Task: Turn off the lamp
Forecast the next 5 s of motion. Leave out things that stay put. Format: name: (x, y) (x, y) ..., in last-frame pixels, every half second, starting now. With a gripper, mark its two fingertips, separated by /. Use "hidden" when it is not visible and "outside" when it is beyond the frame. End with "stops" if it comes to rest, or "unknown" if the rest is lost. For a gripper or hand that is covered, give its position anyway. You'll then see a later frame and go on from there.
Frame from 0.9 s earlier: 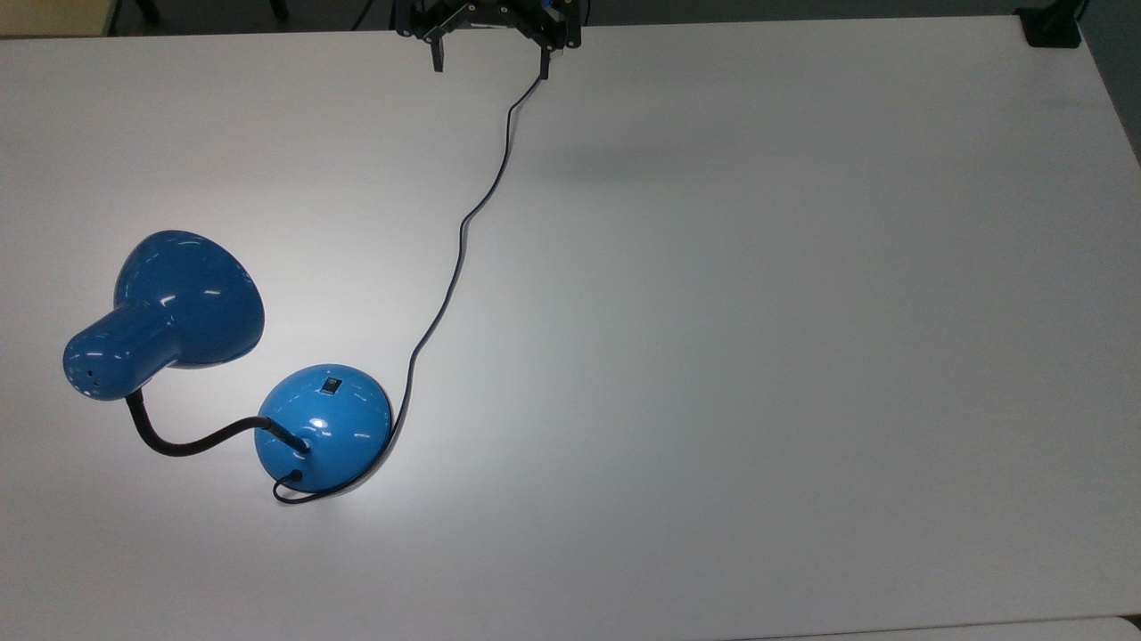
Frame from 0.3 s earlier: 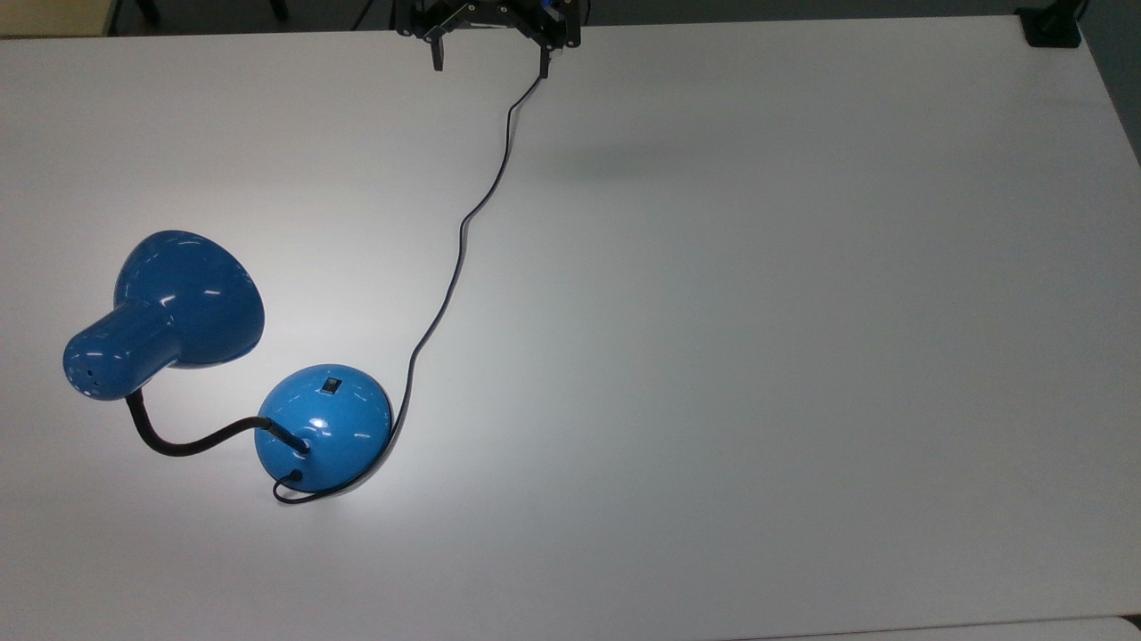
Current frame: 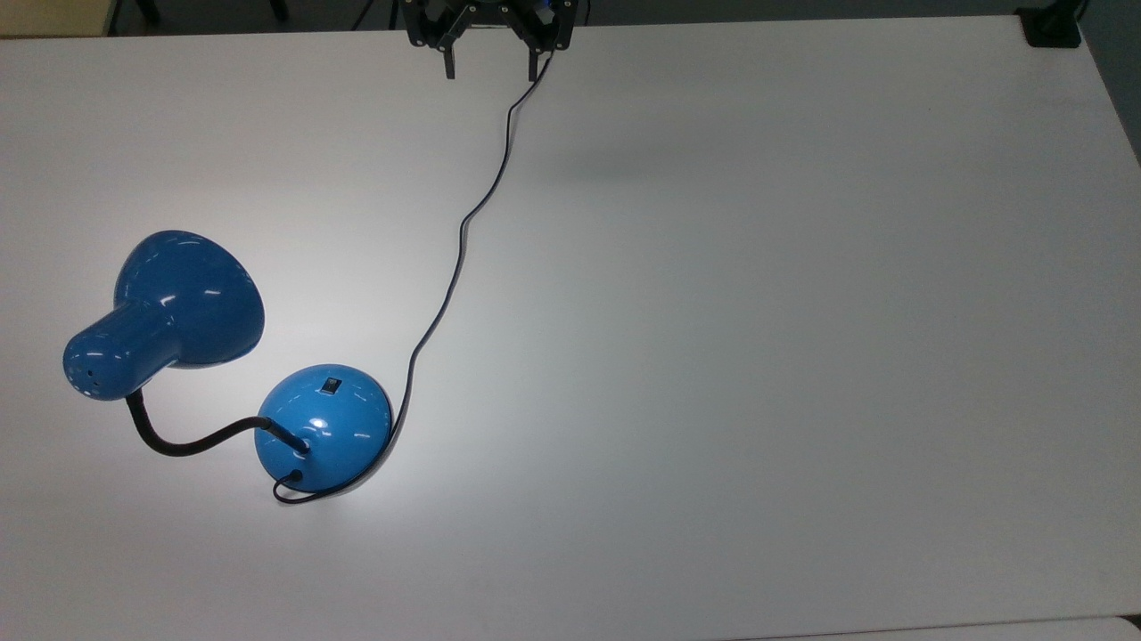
gripper: (450, 68)/(529, 70) (489, 77)/(490, 77) (442, 131)/(443, 131) (370, 235)/(370, 235) (353, 307)/(353, 307) (343, 360)/(343, 360) (334, 376)/(335, 376) (334, 376)/(335, 377) (335, 376)/(336, 377) (351, 356)/(352, 356) (445, 245)/(449, 246)

